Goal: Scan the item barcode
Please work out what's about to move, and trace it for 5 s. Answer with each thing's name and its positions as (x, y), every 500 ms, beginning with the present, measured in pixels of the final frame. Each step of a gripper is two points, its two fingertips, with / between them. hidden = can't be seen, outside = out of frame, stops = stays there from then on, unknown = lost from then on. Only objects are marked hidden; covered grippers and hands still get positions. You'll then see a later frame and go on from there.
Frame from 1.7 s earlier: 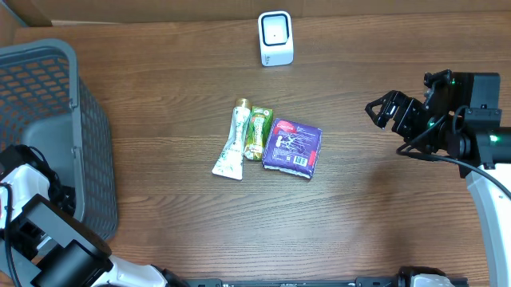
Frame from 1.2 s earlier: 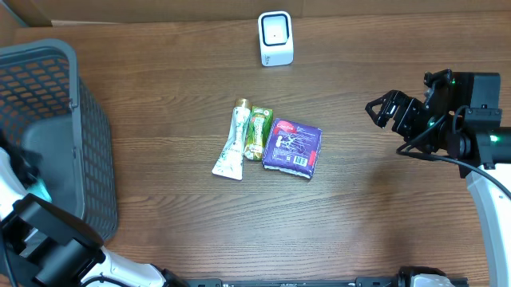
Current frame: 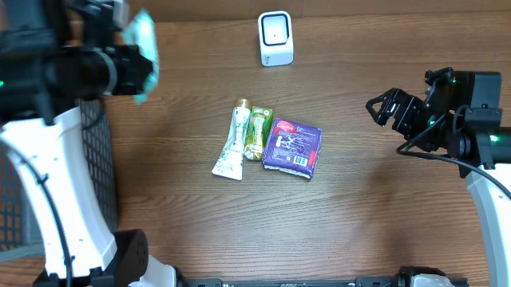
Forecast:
teal wipes packet: (142, 54) (163, 88) (184, 121) (200, 148) stops
gray plastic basket: (51, 148) (51, 148) (51, 148) (51, 148) (51, 148) (51, 149) (49, 152) (46, 156) (44, 157) stops
robot's left gripper: (138, 74)/(139, 74) (187, 127)/(187, 127) (199, 153)/(213, 153) (184, 139)/(205, 138) (110, 174)/(149, 157) (94, 185)/(137, 168) (80, 194)/(123, 171) (70, 196)/(114, 172) (87, 164)/(128, 145) (121, 107)/(166, 100) (137, 103)/(179, 97)
robot's right gripper: (367, 106)/(398, 124) (369, 106)/(400, 124) (369, 106)/(401, 124) (369, 106)/(400, 124) (369, 106)/(401, 124) (369, 107)/(400, 125) (368, 108)/(399, 126) (366, 109)/(397, 128) (365, 110)/(396, 126) (360, 110)/(399, 118) (348, 115)/(387, 123)

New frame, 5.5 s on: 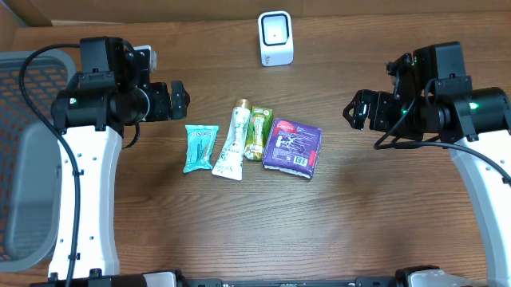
robot's right gripper: (344, 115)/(383, 122) (344, 114)/(383, 121) (344, 113)/(383, 121) (344, 112)/(383, 120) (343, 104)/(381, 111) (333, 98)/(368, 107) (336, 97)/(369, 111) (315, 113)/(348, 128) (299, 131)/(331, 143) (300, 136)/(331, 148) (302, 134)/(332, 148)

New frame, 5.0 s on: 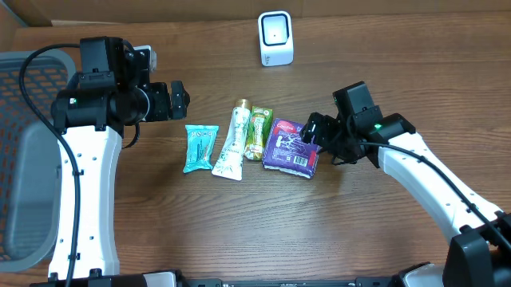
purple liner pack: (292, 148) (292, 148) (292, 148) (292, 150) (302, 149) (315, 145) (315, 145) (317, 145) (322, 143) (341, 129) (349, 104)
robot's right gripper: (302, 134)/(332, 148) (299, 139)/(328, 154) (294, 140)/(320, 152) (294, 148)/(320, 159) (308, 150)/(335, 156) (298, 118)/(324, 122) (269, 137)/(287, 143) (273, 144)/(289, 150) (280, 162)/(295, 168) (341, 144)/(357, 151) (343, 101)/(362, 109)

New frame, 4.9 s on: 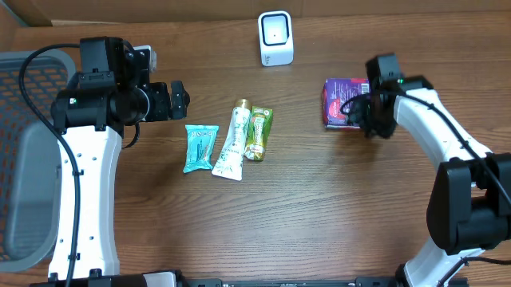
purple liner pack: (349, 104) (349, 104) (348, 113) (348, 132) (349, 134) (353, 140) (354, 141) (355, 141) (355, 141) (351, 138) (338, 128)
robot's right gripper: (348, 117)/(369, 125) (342, 78)/(354, 85) (325, 107)/(343, 114) (323, 117)/(350, 117) (312, 91)/(329, 97) (309, 128)/(328, 135) (335, 109)/(361, 121) (365, 139)/(391, 161) (368, 144)/(391, 163) (357, 145)/(376, 159) (340, 131)/(361, 138)

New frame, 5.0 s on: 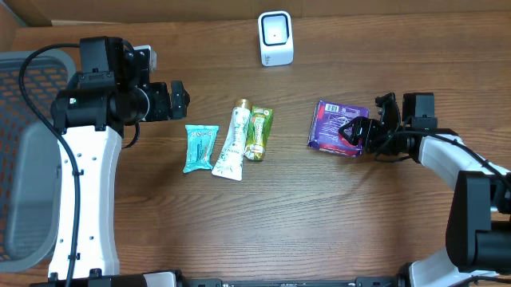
purple liner pack: (338, 128) (338, 128) (338, 128) (339, 129) (334, 132) (333, 133) (331, 133) (323, 121) (316, 108) (312, 98) (329, 75)
robot's right gripper: (340, 131)/(361, 138) (342, 136)/(363, 145) (342, 133)/(358, 139) (344, 136)/(354, 143) (342, 134)/(354, 145) (345, 141)/(359, 152) (343, 147)/(343, 148) (352, 113)/(353, 113) (330, 109)/(331, 109) (332, 102)/(333, 102) (348, 91)/(348, 91)

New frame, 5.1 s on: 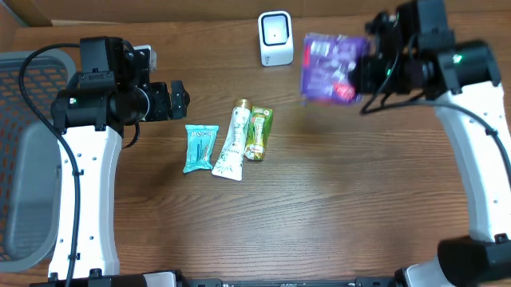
purple liner pack: (334, 69) (335, 10) (303, 2) (304, 6) (305, 10) (307, 8) (287, 15) (274, 45) (368, 77) (414, 114) (435, 132)
robot's right gripper: (354, 75)/(355, 75) (349, 18)/(350, 18) outside (312, 10)/(313, 10) (311, 14)/(311, 14) (313, 11)/(313, 10) (293, 19)/(294, 18) (294, 51)/(294, 51) (387, 90)/(388, 90) (437, 130)/(437, 131) (438, 132)/(449, 149)

